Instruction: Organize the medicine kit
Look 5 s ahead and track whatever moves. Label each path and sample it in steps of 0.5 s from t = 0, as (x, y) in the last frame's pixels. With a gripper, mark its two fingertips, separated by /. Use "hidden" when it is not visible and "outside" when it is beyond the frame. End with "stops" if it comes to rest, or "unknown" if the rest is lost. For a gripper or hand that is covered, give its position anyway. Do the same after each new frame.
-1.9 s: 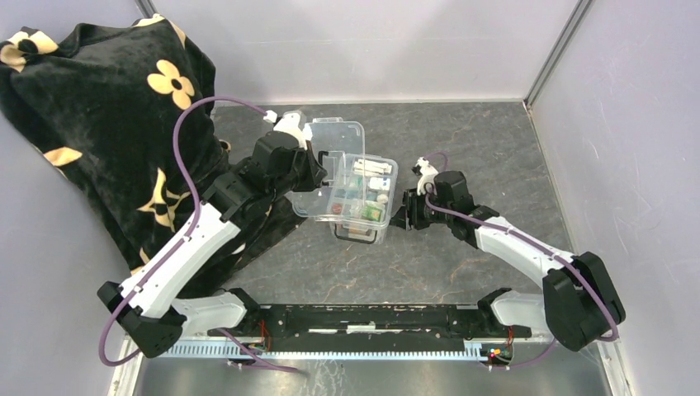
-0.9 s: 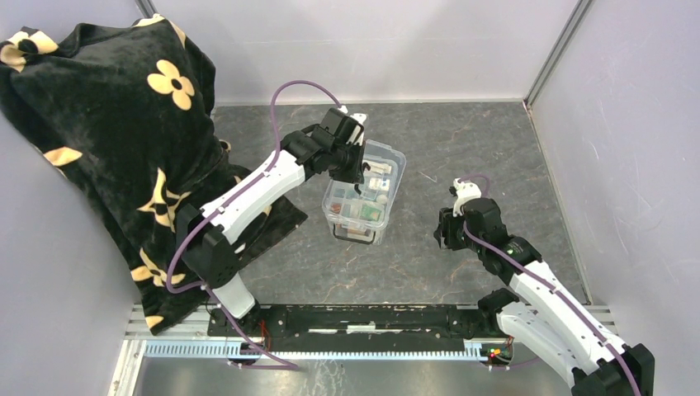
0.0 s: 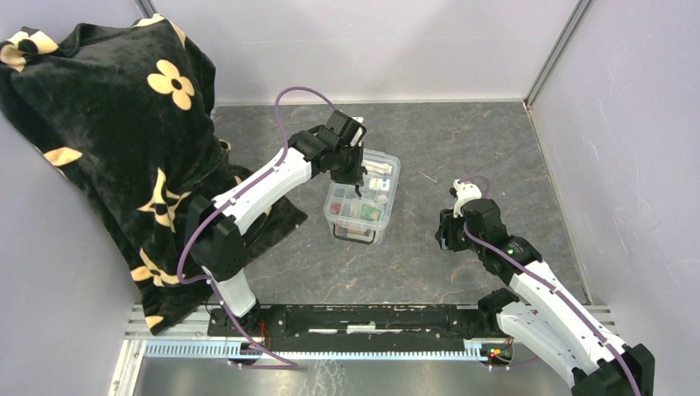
robot's left gripper: (361, 183)/(361, 183) (359, 184)/(359, 184) (352, 178)/(370, 178) (358, 175)/(380, 175) (365, 177)/(387, 178) (347, 173)/(370, 175) (351, 178)/(372, 181) (350, 177)/(371, 181) (348, 175)/(368, 180) (354, 136)/(377, 141) (361, 135)/(382, 140)
robot's right gripper: (437, 235)/(449, 232) (436, 235)/(449, 232) (437, 235)/(449, 232) (437, 234)/(449, 232) (438, 235)/(450, 233) (437, 235)/(450, 233) (437, 236)/(449, 233) (437, 235)/(450, 232) (425, 236)/(438, 234) (402, 247)/(411, 246) (378, 254)/(385, 252)

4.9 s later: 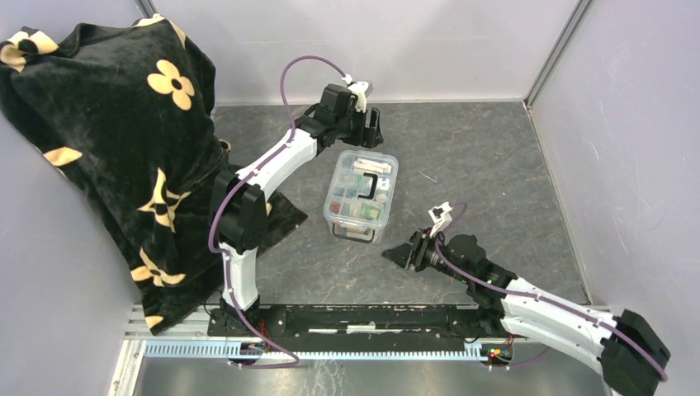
clear plastic lid with black handle: (362, 189) (362, 189) (362, 189) (363, 186) (367, 182) (369, 180) (371, 177) (372, 176) (372, 177) (375, 183) (377, 193)
clear medicine box with supplies: (361, 197) (361, 197) (361, 196) (363, 193) (367, 188) (369, 184) (371, 181) (372, 181) (372, 181) (375, 187) (377, 199)
robot's left gripper: (362, 135)/(382, 140) (356, 138)/(376, 140) (362, 144)/(380, 145) (347, 149)/(365, 148) (331, 158)/(352, 157) (327, 164)/(347, 163) (327, 165)/(347, 165) (335, 146)/(357, 146) (341, 152)/(361, 153) (337, 162)/(353, 164) (328, 194)/(347, 194)
robot's right gripper: (383, 252)/(390, 251) (365, 242)/(372, 239) (365, 230)/(369, 229) (373, 224)/(377, 224) (391, 213)/(394, 212) (399, 203)/(403, 203) (415, 197)/(419, 197) (419, 203)/(432, 204) (415, 210)/(430, 211) (414, 212)/(428, 213) (418, 214)/(433, 216)

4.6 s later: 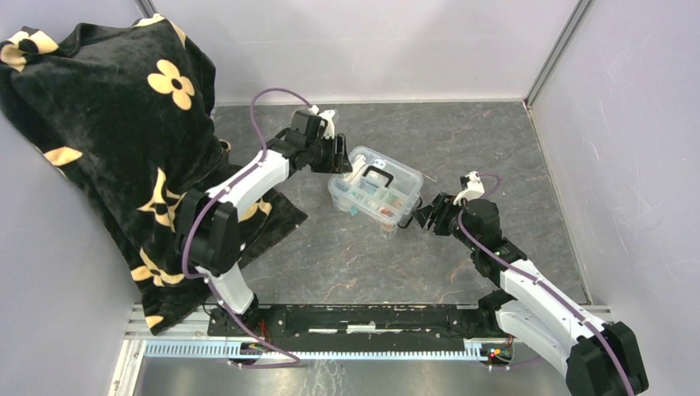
robot's left gripper: (336, 170)/(352, 171) (321, 193)/(343, 194) (355, 164)/(382, 171) (369, 182)/(392, 194) (378, 174)/(402, 187) stops
robot's right gripper: (413, 212)/(427, 213) (421, 214)/(437, 217) (442, 204)/(462, 209) (443, 221)/(456, 228) (441, 221)/(453, 227) (437, 225)/(448, 231) (424, 221)/(434, 227) (416, 218)/(423, 225) (415, 216)/(419, 222) (420, 207)/(429, 211) (423, 205)/(432, 209)

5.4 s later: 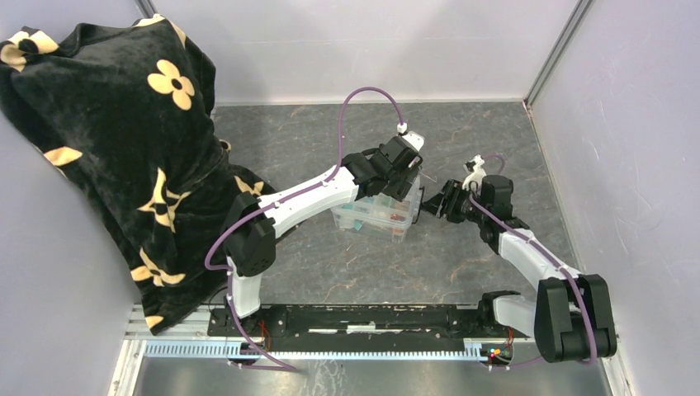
clear plastic lid with black handle: (375, 193) (373, 191) (372, 191) (372, 191) (372, 191) (372, 191) (373, 192) (408, 200) (419, 202) stops
clear medicine box with supplies: (375, 199) (373, 198) (372, 198) (372, 198) (372, 198) (372, 198) (373, 198) (407, 207) (419, 209) stops
robot's left gripper: (381, 179)/(401, 191) (382, 179)/(402, 191) (382, 180)/(402, 191) (383, 164)/(405, 176) (309, 160)/(339, 161) (318, 176)/(340, 175) (326, 185)/(340, 183) (365, 210)/(375, 208) (369, 215)/(386, 211) (354, 206)/(379, 202) (352, 209)/(373, 205)
robot's right gripper: (419, 206)/(430, 208) (417, 203)/(429, 205) (414, 199)/(427, 200) (422, 196)/(435, 197) (425, 196)/(443, 196) (423, 206)/(441, 206) (424, 212)/(442, 211) (437, 213)/(457, 213) (450, 196)/(472, 195) (424, 198)/(439, 195) (402, 198)/(409, 196)

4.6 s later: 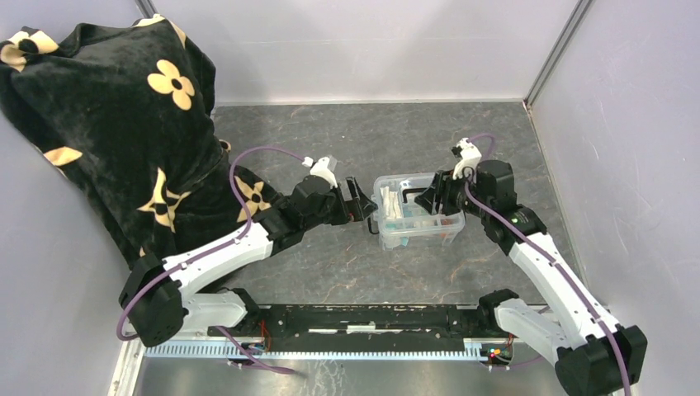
robot's left gripper: (351, 209)/(376, 206) (351, 210)/(372, 205) (360, 215)/(379, 209) (364, 215)/(382, 209) (375, 218)/(386, 210) (372, 215)/(384, 208) (371, 205)/(384, 200) (370, 200)/(381, 196) (372, 200)/(380, 198) (375, 201)/(380, 201) (366, 203)/(383, 202)
robot's right gripper: (416, 198)/(429, 195) (401, 197)/(404, 196) (396, 201)/(396, 201) stops

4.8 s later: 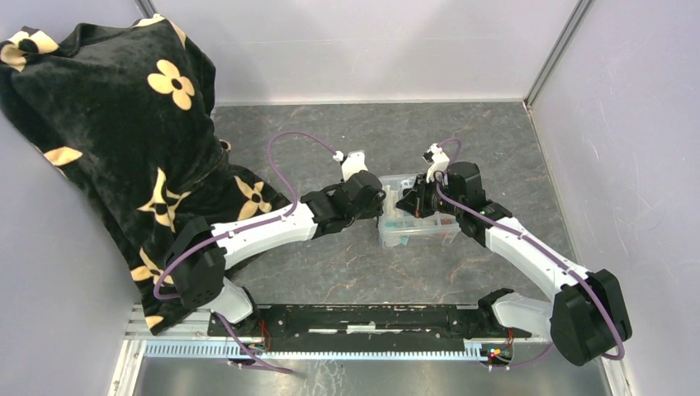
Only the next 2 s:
robot's left gripper: (369, 204)/(381, 202) (363, 194)/(386, 193) (313, 173)/(344, 172) (249, 203)/(281, 198) (233, 216)/(266, 211)
robot's right gripper: (397, 204)/(397, 204) (401, 201)/(401, 201) (433, 175)/(440, 173) (469, 204)/(502, 202) (481, 209)/(516, 212)

